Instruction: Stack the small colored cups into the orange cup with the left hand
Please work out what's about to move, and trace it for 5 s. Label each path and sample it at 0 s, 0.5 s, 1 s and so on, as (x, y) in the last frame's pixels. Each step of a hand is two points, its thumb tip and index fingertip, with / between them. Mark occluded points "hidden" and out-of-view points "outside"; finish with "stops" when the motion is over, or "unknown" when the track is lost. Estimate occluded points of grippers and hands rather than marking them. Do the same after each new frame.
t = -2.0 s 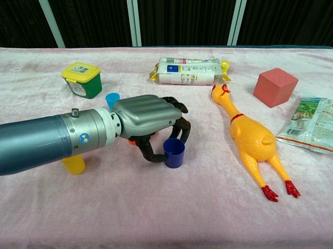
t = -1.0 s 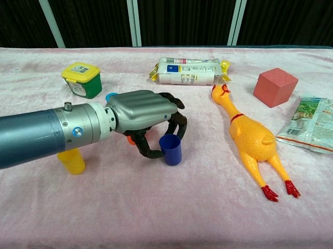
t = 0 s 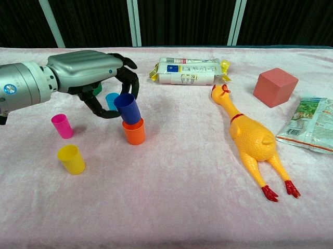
dark blue cup: (127, 109) (134, 125) (135, 129) stops
yellow cup: (72, 159) (72, 159) (72, 159) (72, 159) (72, 159) (74, 156) (86, 134) (112, 91) (130, 108) (133, 112) (135, 128)
left robot hand: (120, 114)/(134, 99) (112, 128)/(147, 91) (100, 127)/(138, 82) (53, 136)/(88, 94) (49, 159)/(77, 127) (59, 157)/(78, 139) (74, 133)/(90, 120) (99, 90)/(115, 76) (119, 106)/(134, 94) (123, 109)/(137, 98) (109, 127)/(142, 84)

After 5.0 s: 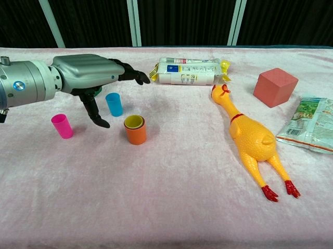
light blue cup: (114, 104) (114, 104) (114, 104) (114, 104) (115, 102) (121, 97) (125, 107) (133, 110) (131, 113) (136, 127) (136, 127)
left robot hand: (109, 127)/(142, 84) (96, 109)/(115, 81) (103, 106)/(121, 86) (107, 105)/(119, 91) (109, 102)/(118, 91) (112, 98)/(124, 86) (115, 108)/(130, 95) (123, 110)/(137, 99) (122, 114)/(135, 103) (112, 126)/(139, 90) (64, 130)/(82, 103)

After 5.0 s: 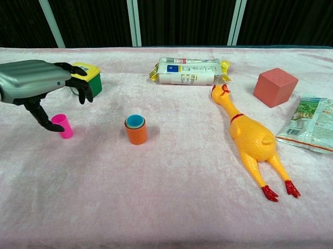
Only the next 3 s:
pink cup: (62, 126) (62, 126) (69, 119) (81, 102) (114, 106) (127, 109) (130, 120)
left robot hand: (64, 130)/(82, 103) (62, 133)/(68, 118) (71, 126)/(77, 114) (84, 110)/(89, 97) (117, 114)/(122, 101) (129, 118)/(135, 106) (123, 124)/(140, 101)

